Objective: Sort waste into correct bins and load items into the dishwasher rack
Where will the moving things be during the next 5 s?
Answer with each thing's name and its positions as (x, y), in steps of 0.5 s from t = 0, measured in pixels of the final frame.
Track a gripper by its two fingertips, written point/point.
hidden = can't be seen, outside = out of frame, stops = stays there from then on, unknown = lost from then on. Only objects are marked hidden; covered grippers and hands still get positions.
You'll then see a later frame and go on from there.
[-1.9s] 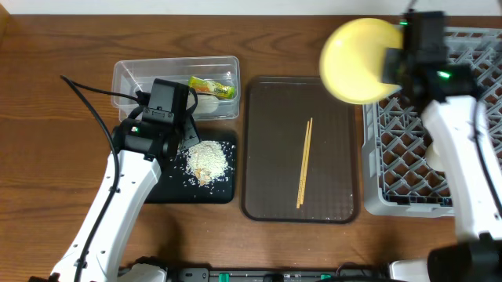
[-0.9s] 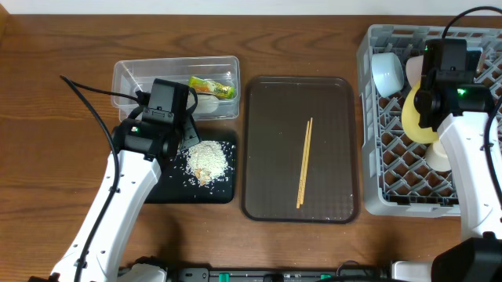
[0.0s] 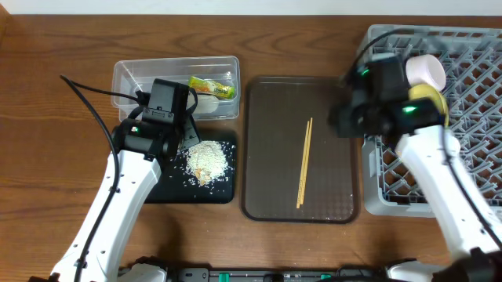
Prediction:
wooden chopstick: (307, 161) (313, 164) (318, 165) (329, 157) (377, 121) (386, 145) (384, 155) stops
wooden chopstick: (303, 164) (301, 165) (300, 165) (282, 176) (284, 175) (284, 175) (284, 175) (292, 166) (319, 143) (372, 123) (381, 118)
left gripper: (185, 144)/(195, 141) (185, 144)/(195, 141) (185, 144)/(195, 141) (185, 144)/(195, 141) (185, 144)/(195, 141) (185, 144)/(195, 141) (185, 144)/(195, 141) (185, 144)/(195, 141) (185, 143)/(195, 140) (185, 138)/(195, 134) (186, 131)/(196, 126)
right gripper: (339, 106)/(340, 129) (320, 142)/(328, 154) (313, 164)/(320, 167) (326, 150)/(333, 150) (374, 118)/(380, 118) (373, 122)/(379, 130) (326, 135)/(333, 145) (289, 168)/(299, 164) (318, 148)/(325, 145) (369, 130)/(375, 130) (377, 119)/(386, 118)

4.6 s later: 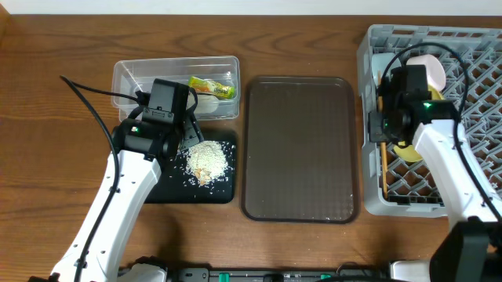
wooden chopstick: (382, 119) (381, 119) (380, 123) (380, 123) (381, 126) (384, 142) (386, 151) (387, 157) stops
left gripper: (185, 137)/(195, 133) (186, 127)/(197, 123) (188, 115)/(199, 111) (188, 119)/(199, 116) (188, 119)/(199, 116) (188, 119)/(199, 116) (188, 119)/(199, 116) (189, 120)/(200, 118) (169, 140)/(194, 139) (141, 166)/(185, 168) (141, 166)/(185, 168)
right gripper: (379, 127)/(385, 127) (377, 117)/(387, 116) (377, 108)/(391, 107) (377, 108)/(389, 107) (373, 110)/(384, 111) (373, 115)/(384, 116) (376, 117)/(387, 118) (380, 102)/(395, 100) (385, 119)/(414, 116) (390, 149)/(435, 146) (383, 167)/(427, 155)

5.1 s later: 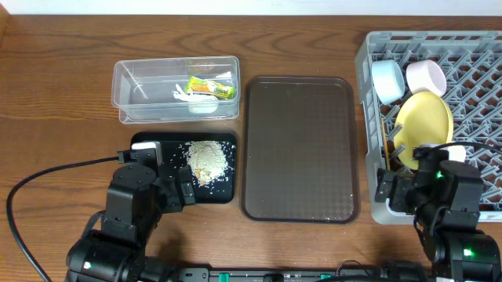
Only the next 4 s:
right gripper: (382, 171)/(425, 157) (385, 147)/(435, 144) (384, 147)/(435, 148) (366, 163)/(412, 157) stops

